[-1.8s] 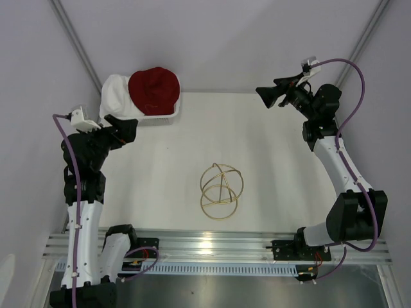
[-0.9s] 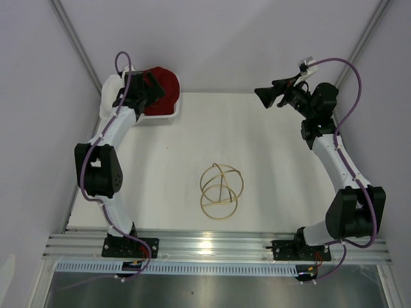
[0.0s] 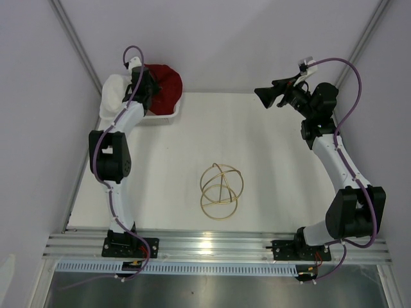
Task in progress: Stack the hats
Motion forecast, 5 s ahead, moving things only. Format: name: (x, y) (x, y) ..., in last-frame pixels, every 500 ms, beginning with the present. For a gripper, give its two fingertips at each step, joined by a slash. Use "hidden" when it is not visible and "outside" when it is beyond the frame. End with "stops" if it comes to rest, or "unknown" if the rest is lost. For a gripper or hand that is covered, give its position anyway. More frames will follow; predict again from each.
dark red bucket hat: (159, 89) (165, 66) (226, 131) (226, 137) (223, 141) (224, 151) (225, 162) (219, 182) (223, 190) stops
robot's left gripper: (155, 85)/(155, 85) (159, 57)/(159, 57) (218, 113)/(218, 113) (212, 125)/(212, 125) (210, 144)/(210, 144) (211, 135)/(211, 135) (213, 148)/(213, 148) (195, 172)/(195, 172) (184, 180)/(197, 176) (146, 158)/(167, 155) (149, 130)/(171, 126)
robot's right gripper: (256, 89)/(272, 82) (259, 87)/(277, 81) (277, 80)/(300, 76) (275, 82)/(297, 79) (270, 101)/(289, 100) (266, 120)/(284, 121) (270, 135)/(287, 136) (250, 156)/(264, 158) (243, 166)/(260, 168) (261, 145)/(283, 148) (267, 112)/(290, 116)

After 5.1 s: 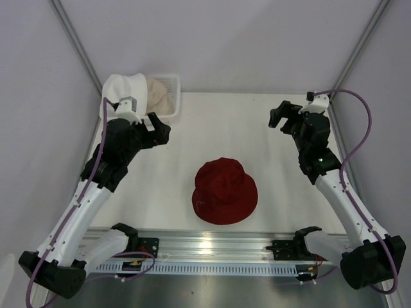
white bucket hat: (124, 96) (124, 96) (124, 96) (124, 96) (124, 96) (124, 96) (124, 96) (126, 97) (189, 88) (212, 144) (223, 181)
robot's left gripper: (146, 131)/(168, 127) (138, 129)/(161, 127) (139, 131)/(163, 130) (140, 131)/(163, 130) (130, 118)/(151, 107) (113, 101)/(131, 91) (116, 99)/(129, 94) (123, 90)/(123, 90) (180, 76)/(180, 76) (216, 145)/(216, 145) (209, 177)/(209, 177)
robot's right gripper: (272, 110)/(295, 115) (271, 116)/(293, 119) (262, 117)/(283, 117) (261, 114)/(282, 113) (259, 114)/(280, 113) (258, 114)/(278, 112) (257, 115)/(278, 113) (258, 115)/(278, 115) (277, 109)/(298, 113) (286, 118)/(308, 124) (282, 122)/(303, 127)

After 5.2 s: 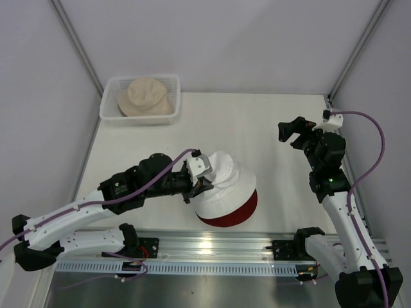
robot's left gripper: (213, 186)/(213, 186) (217, 178)/(227, 201) (165, 136)/(188, 139) (155, 146)/(175, 140) (150, 147)/(169, 139) (142, 132)/(162, 123) (135, 97)/(155, 88) (136, 102)/(154, 96) (143, 97)/(143, 97) (142, 91)/(142, 91) (126, 74)/(146, 67)
robot's right gripper: (281, 123)/(301, 128) (272, 134)/(291, 137) (250, 164)/(262, 172) (247, 176)/(250, 180) (253, 185)/(253, 185) (256, 172)/(274, 175) (273, 129)/(291, 137) (270, 124)/(288, 131) (268, 120)/(286, 128) (269, 119)/(287, 126) (270, 117)/(288, 124)

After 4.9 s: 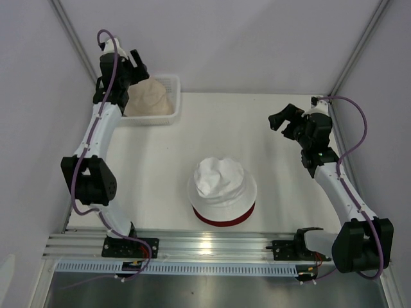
beige bucket hat: (147, 98) (147, 98) (148, 98) (149, 96) (151, 92) (175, 81) (208, 102) (214, 109) (220, 117) (220, 119) (221, 120)
robot's left gripper: (127, 73)/(144, 68) (128, 101)/(146, 93) (131, 97)/(144, 89) (137, 92)/(137, 92) (143, 82)/(143, 82) (173, 73)/(173, 73) (191, 82)/(191, 82) (197, 89)/(197, 89) (205, 96)/(205, 96) (205, 98)/(205, 98) (207, 99)/(207, 99)
robot's right gripper: (271, 116)/(288, 124) (268, 117)/(285, 124) (268, 118)/(285, 125) (267, 119)/(284, 126) (268, 118)/(285, 125) (267, 118)/(283, 124) (268, 119)/(284, 125) (256, 118)/(269, 123) (240, 112)/(247, 119) (241, 124)/(246, 134) (239, 130)/(242, 141)

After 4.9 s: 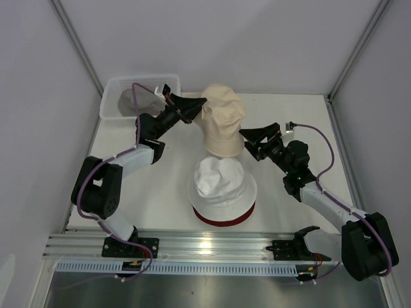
dark red bucket hat: (223, 194) (223, 194) (223, 194) (225, 195) (230, 196) stops
beige bucket hat: (221, 121) (223, 118) (210, 125) (211, 148) (216, 158) (214, 160) (214, 171) (219, 176) (226, 183) (229, 184) (230, 183)
robot's left gripper: (207, 99)/(207, 99) (209, 102)/(209, 102) (190, 121)/(190, 121) (186, 148)/(186, 148) (191, 158)/(191, 158) (187, 155)/(187, 155) (189, 163)/(189, 163) (193, 168)/(193, 168) (196, 175)/(197, 175) (171, 170)/(185, 166) (187, 173)/(193, 170)
robot's right gripper: (240, 130)/(243, 141) (238, 131)/(238, 131) (244, 128)/(244, 128) (243, 141)/(243, 141) (246, 149)/(246, 149) (242, 147)/(242, 147) (232, 171)/(232, 171) (254, 175)/(254, 175) (261, 180)/(261, 180) (260, 183)/(260, 183) (260, 177)/(260, 177)

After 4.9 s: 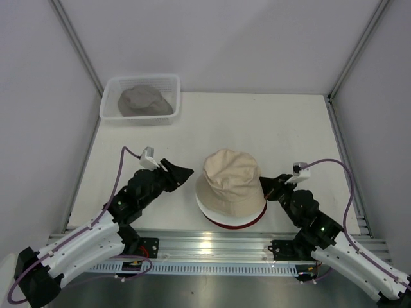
dark red bucket hat: (234, 196) (226, 190) (208, 172) (205, 163) (204, 161) (203, 162) (202, 163) (202, 161) stops
white bucket hat: (231, 193) (224, 186) (206, 168) (203, 160) (202, 158) (202, 159) (202, 161) (203, 159) stops
beige bucket hat: (231, 184) (224, 177) (205, 159) (202, 151) (201, 149) (203, 152) (206, 157) stops
robot's left gripper: (186, 174)/(192, 170) (194, 172)/(201, 169) (179, 160)/(187, 158) (166, 154)/(174, 153) (161, 158)/(170, 154) (157, 155)/(166, 152) (160, 149)/(169, 146) (169, 150)/(174, 148) (175, 152)/(182, 149) (170, 155)/(180, 150) (171, 147)/(180, 146)
robot's right gripper: (261, 178)/(261, 178) (253, 169)/(253, 169) (230, 146)/(230, 146) (241, 122)/(258, 127) (224, 147)/(231, 157) (225, 156)/(225, 156) (229, 168)/(229, 168) (224, 170)/(224, 170) (227, 170)/(227, 170) (228, 168)/(229, 169) (231, 165)/(232, 165)

